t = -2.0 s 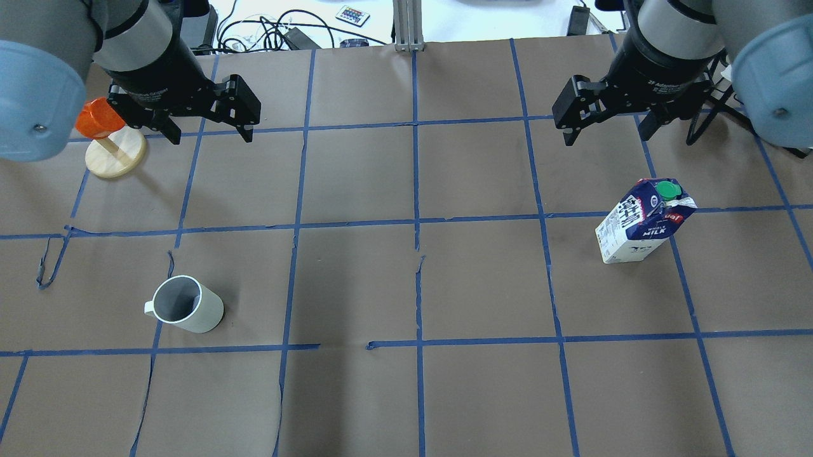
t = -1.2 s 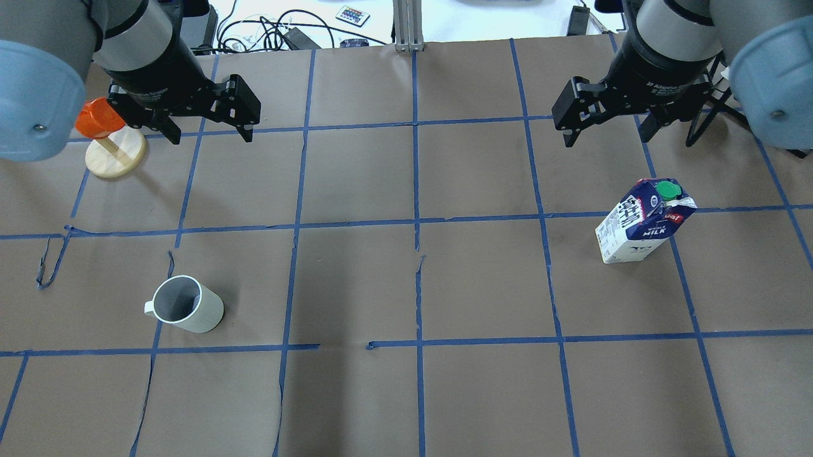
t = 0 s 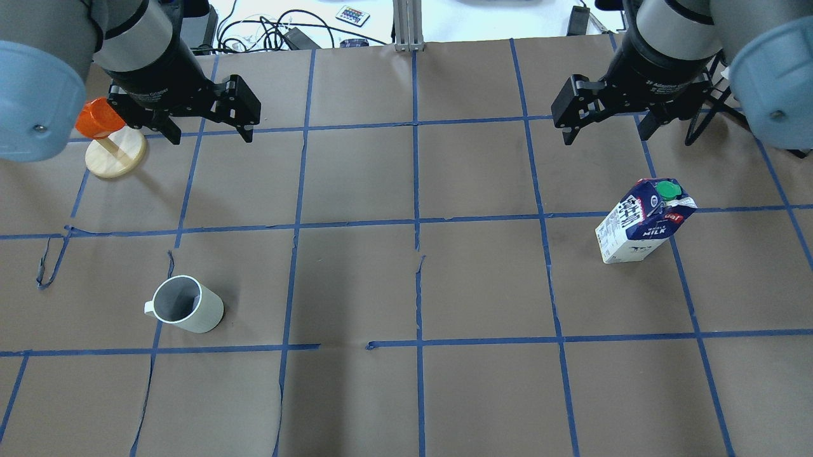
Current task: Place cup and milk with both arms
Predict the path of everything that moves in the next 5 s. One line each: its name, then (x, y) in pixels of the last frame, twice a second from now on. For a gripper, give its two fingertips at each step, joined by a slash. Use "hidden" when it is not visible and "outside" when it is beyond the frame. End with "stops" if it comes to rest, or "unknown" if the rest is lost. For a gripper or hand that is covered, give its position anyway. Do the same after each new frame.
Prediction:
white mug: (188, 305) (188, 305) (188, 305) (188, 305) (188, 305) (188, 306) (189, 310) (189, 314) (190, 305) (190, 282) (243, 258)
robot's left gripper: (182, 140)/(248, 137) (182, 140)/(248, 137) (184, 140)/(250, 137) (192, 148)/(256, 145) (197, 195)/(256, 191) (168, 263)/(222, 251) (182, 307)/(231, 294) (201, 307)/(218, 302) (207, 300)/(209, 299) (206, 276)/(208, 275) (237, 241)/(239, 240)
robot's right gripper: (570, 137)/(639, 134) (574, 135)/(643, 132) (576, 140)/(643, 137) (632, 137)/(696, 134) (651, 151)/(708, 145) (640, 173)/(693, 166) (633, 190)/(685, 184) (632, 195)/(684, 191) (632, 197)/(682, 195) (643, 198)/(668, 197) (650, 185)/(671, 184)

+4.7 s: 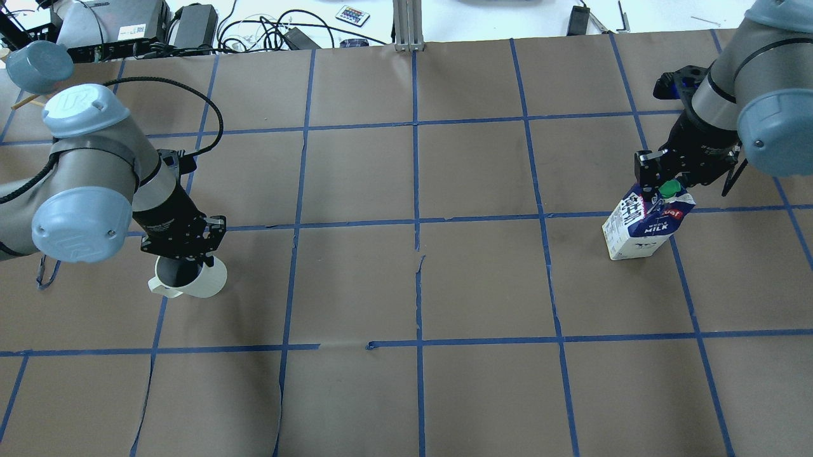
white mug: (191, 275) (266, 251) (333, 226) (371, 200) (401, 150) (414, 133) stops
blue and white milk carton: (645, 221) (649, 209) (652, 200) (652, 199) (650, 200) (648, 201) (649, 194) (639, 175) (591, 145) (535, 119) (494, 105)
robot's left gripper: (209, 265)/(211, 265) (263, 227)/(265, 226) (357, 207)/(359, 206) (406, 156)/(408, 155) (426, 114)/(428, 113) (430, 115)/(432, 114) (432, 116)/(443, 105) (413, 106)/(446, 77) (370, 114)/(415, 87) (306, 170)/(352, 149) (265, 207)/(318, 192)
robot's right gripper: (645, 196)/(667, 195) (652, 179)/(674, 179) (652, 174)/(674, 174) (652, 174)/(673, 174) (651, 174)/(672, 174) (650, 174)/(671, 174) (650, 172)/(671, 172) (647, 150)/(669, 150) (593, 117)/(615, 117) (530, 90)/(551, 90) (490, 76)/(510, 75)

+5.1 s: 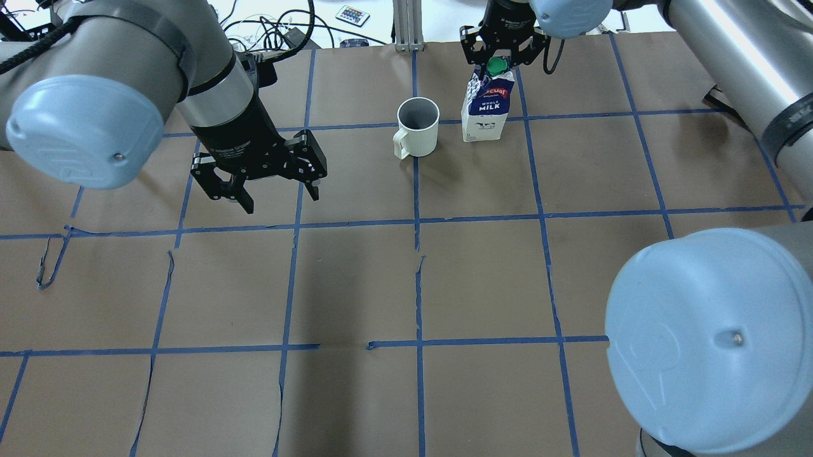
blue and white milk carton: (486, 103) (480, 104) (468, 111) (466, 113) stops
robot's left gripper: (258, 208)/(314, 195) (214, 191)/(276, 191) (206, 185)/(267, 189) stops
robot's right gripper: (485, 75)/(506, 75) (473, 79)/(493, 80) (465, 85)/(484, 87) (463, 86)/(482, 88) (457, 88)/(477, 90) (449, 81)/(484, 85) (463, 66)/(515, 69) (552, 90)/(612, 91) (582, 123)/(648, 125) (551, 143)/(617, 141) (558, 139)/(626, 137)

